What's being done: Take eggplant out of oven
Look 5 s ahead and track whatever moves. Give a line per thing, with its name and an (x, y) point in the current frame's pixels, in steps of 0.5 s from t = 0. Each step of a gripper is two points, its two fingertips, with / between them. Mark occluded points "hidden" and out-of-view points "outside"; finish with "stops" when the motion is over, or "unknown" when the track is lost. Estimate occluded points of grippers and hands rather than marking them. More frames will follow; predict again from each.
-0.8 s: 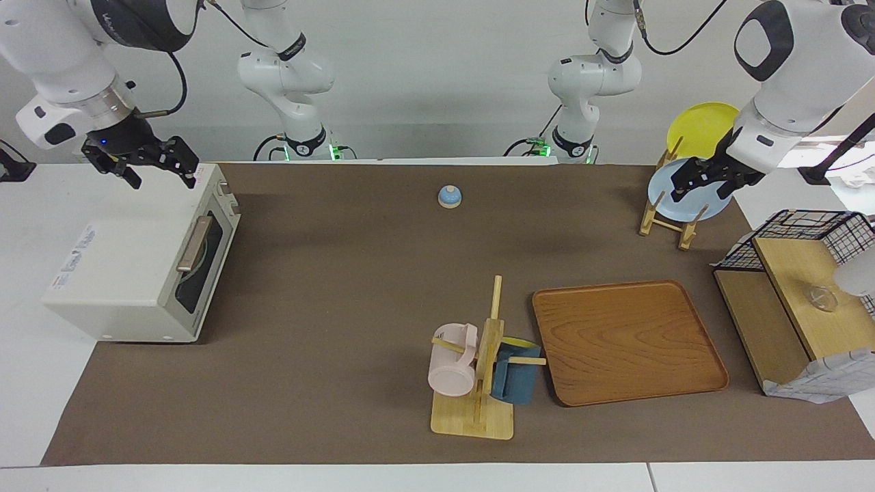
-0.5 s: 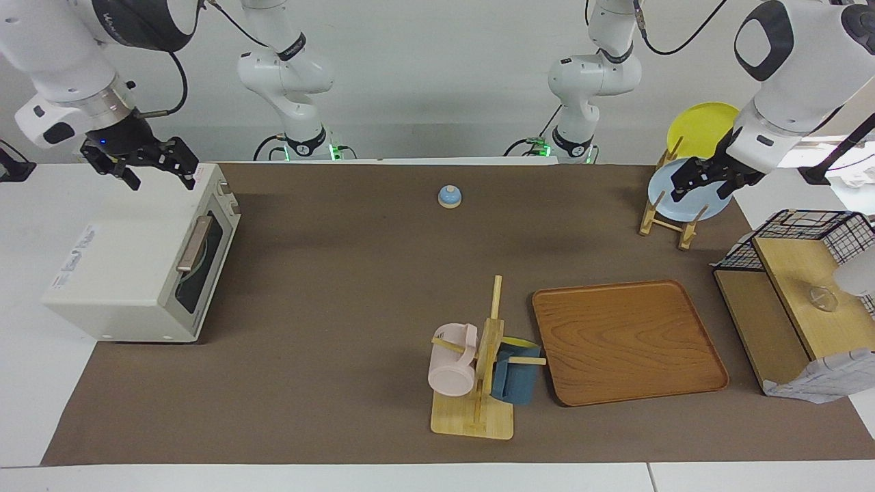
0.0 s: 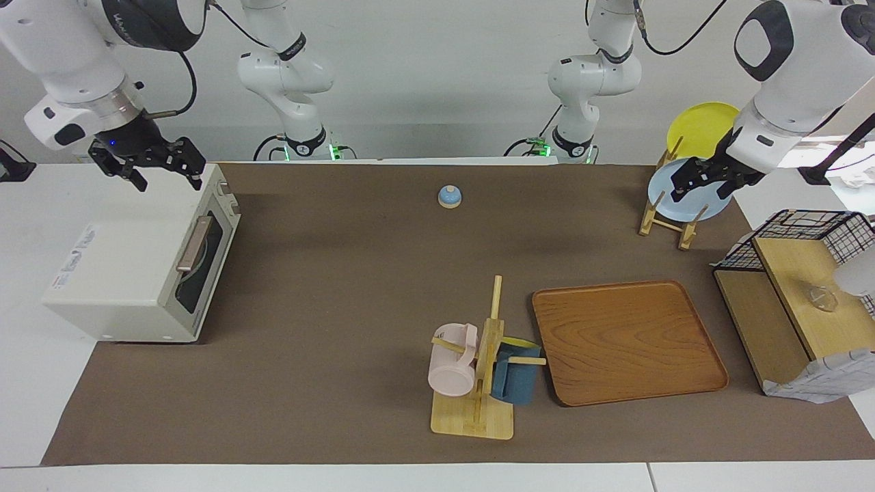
toaster oven door: (204, 262) (204, 262) (204, 262) (204, 262) (212, 264) (231, 272) (245, 280) stops
robot's right gripper: (145, 187)/(196, 186) (171, 210)/(183, 211) (188, 228)/(189, 228) (191, 236)/(191, 236) (203, 241)/(203, 241) (264, 271)/(264, 271) (291, 286)/(292, 286) (278, 261)/(301, 265) (246, 248)/(272, 253) (231, 253)/(255, 254) (245, 255)/(249, 255)

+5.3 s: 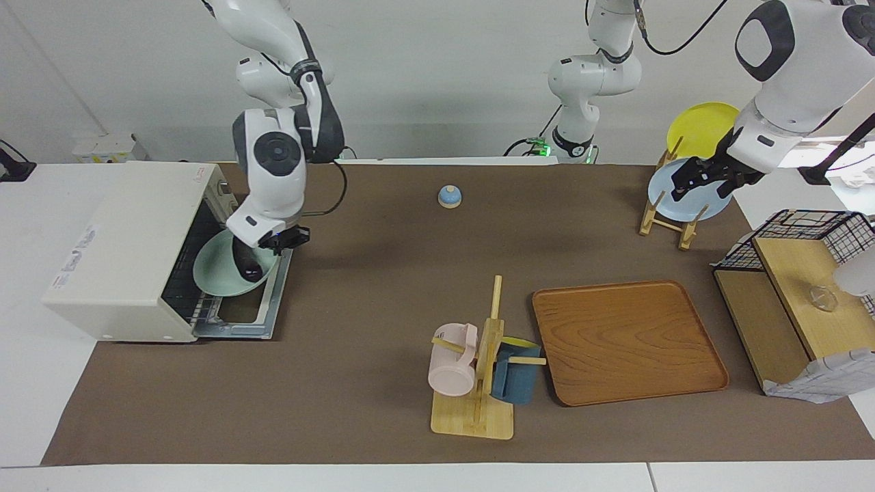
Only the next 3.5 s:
green plate: (232, 262) (404, 265) (468, 271) stops
dark eggplant: (245, 258) (392, 268) (476, 267) (476, 267) (476, 267) (483, 270) (539, 297) (633, 336)
robot's left gripper: (679, 197)/(721, 193) (688, 196)/(730, 191) (675, 196)/(716, 192) (579, 234)/(617, 228) (480, 272)/(513, 264) (467, 282)/(485, 277) (536, 302)/(551, 298) (627, 349)/(646, 345)
robot's right gripper: (276, 252)/(277, 252) (429, 263)/(430, 263) (504, 275)/(513, 278) (436, 270)/(454, 274) (331, 276)/(332, 276) (304, 278)/(304, 278) (287, 280)/(288, 280) (270, 265)/(271, 265)

